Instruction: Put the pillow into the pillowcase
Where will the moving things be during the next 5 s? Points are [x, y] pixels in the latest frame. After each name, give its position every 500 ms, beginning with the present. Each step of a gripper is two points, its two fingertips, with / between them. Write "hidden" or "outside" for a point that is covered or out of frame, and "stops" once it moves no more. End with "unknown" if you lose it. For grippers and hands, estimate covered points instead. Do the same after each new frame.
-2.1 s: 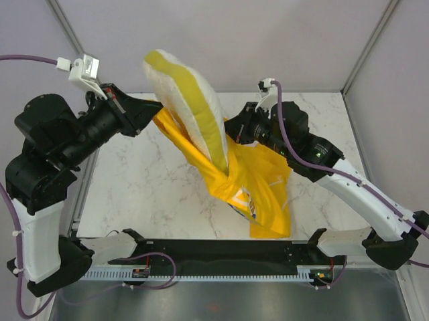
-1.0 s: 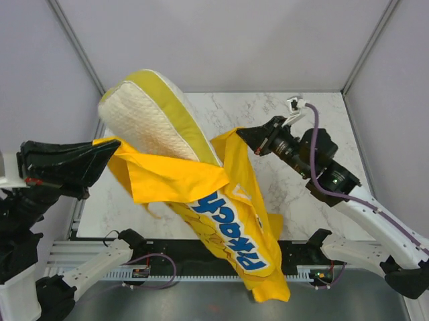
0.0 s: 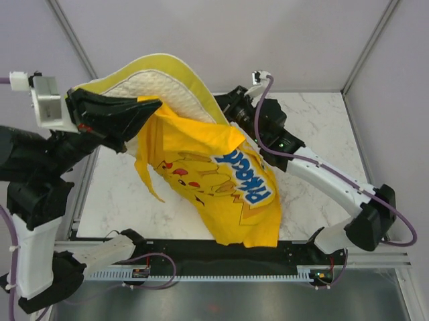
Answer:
white pillow with yellow-green band: [182, 134] [197, 87] [226, 123] [203, 162] [211, 166] [216, 165] [206, 141] [196, 118] [189, 86] [191, 84] [214, 84]
yellow Pikachu pillowcase: [211, 171] [214, 131] [228, 170] [242, 179] [256, 184] [264, 185] [238, 171] [213, 157] [229, 104] [209, 115] [224, 100]
robot's left gripper: [161, 96]/[161, 96] [193, 73]/[193, 73] [223, 156]/[223, 156] [197, 182]/[198, 183] [184, 177]/[185, 177] [169, 172]/[169, 172] [163, 87]/[163, 87] [137, 55]/[137, 55] [190, 69]/[190, 69] [188, 90]/[188, 90] [172, 48]/[172, 48]
robot's right gripper: [207, 97]/[207, 97] [225, 86]/[225, 86] [225, 119]/[225, 119] [247, 141]/[247, 141] [258, 148]/[258, 148] [262, 153]/[262, 153] [238, 83]/[238, 83] [209, 93]/[209, 93] [231, 48]/[231, 48] [204, 62]/[204, 62] [241, 44]/[241, 44]

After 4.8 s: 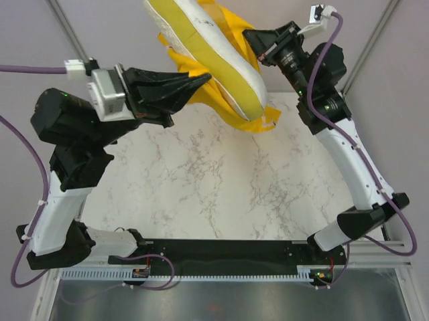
white pillow with yellow-green band: [211, 60] [218, 120] [236, 54] [228, 110] [252, 99] [236, 58] [285, 92] [265, 133] [239, 146] [216, 163] hidden
yellow Pikachu pillowcase: [221, 74] [228, 140] [219, 61] [229, 117] [259, 109] [237, 68] [300, 103] [268, 145] [240, 162] [222, 161] [195, 141]
robot's left gripper: [207, 72]/[207, 72] [172, 79]/[172, 79] [158, 42]/[158, 42] [164, 62]/[164, 62] [155, 59]/[155, 59] [177, 56]/[177, 56] [228, 73]/[228, 73] [144, 139]/[144, 139] [152, 146]/[152, 146] [192, 110]/[192, 110] outside
robot's right gripper: [244, 31]/[244, 31] [221, 46]/[221, 46] [261, 26]/[261, 26] [252, 30]/[252, 30] [265, 36]/[265, 36] [294, 11]/[294, 11] [325, 13]/[325, 13] [317, 71]/[317, 71] [289, 90]/[289, 90] [193, 132]/[193, 132] [190, 84]/[190, 84]

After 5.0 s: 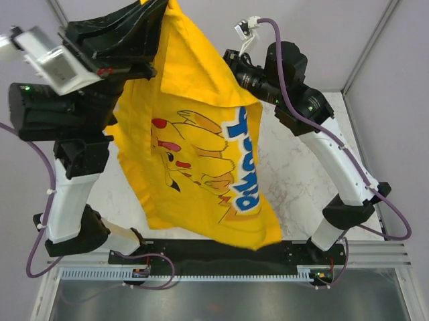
yellow Pikachu pillowcase: [194, 140] [229, 160] [256, 185] [258, 192] [254, 192] [253, 190] [258, 184] [258, 187] [261, 187] [265, 181] [230, 158]
robot's left gripper: outside [270, 60]/[270, 60] [326, 97]/[335, 112] [284, 80]/[305, 96] [199, 147]/[222, 152] [183, 166]/[206, 168] [180, 163]/[203, 165] [173, 174]/[195, 175] [182, 188]/[202, 184] [199, 170]/[199, 170] [153, 115]/[157, 112]
robot's right gripper: [190, 84]/[190, 84] [274, 131]/[279, 134] [330, 113]/[346, 130] [319, 113]/[335, 124] [267, 142]/[285, 148] [271, 145]/[284, 152] [291, 103]/[291, 103] [303, 100]/[319, 114] [312, 137]/[328, 148] [330, 147]/[330, 147] [342, 152]/[348, 162]

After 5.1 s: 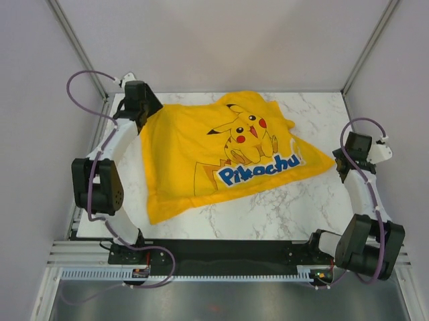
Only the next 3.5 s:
yellow Pikachu pillowcase: [225, 154] [226, 154] [227, 154] [228, 154] [241, 152] stops
robot's left gripper: [149, 110]/[159, 103] [135, 119]/[154, 107] [143, 133]/[161, 122] [144, 132]/[163, 122] [147, 135]/[165, 125] [139, 129]/[159, 122] [122, 143]/[146, 143] [124, 152]/[148, 152]
robot's right gripper: [341, 155]/[347, 168] [303, 119]/[315, 133] [279, 116]/[291, 129] [292, 123]/[292, 123] [311, 115]/[321, 130] [328, 97]/[345, 109] [319, 115]/[338, 121] [314, 126]/[333, 131]

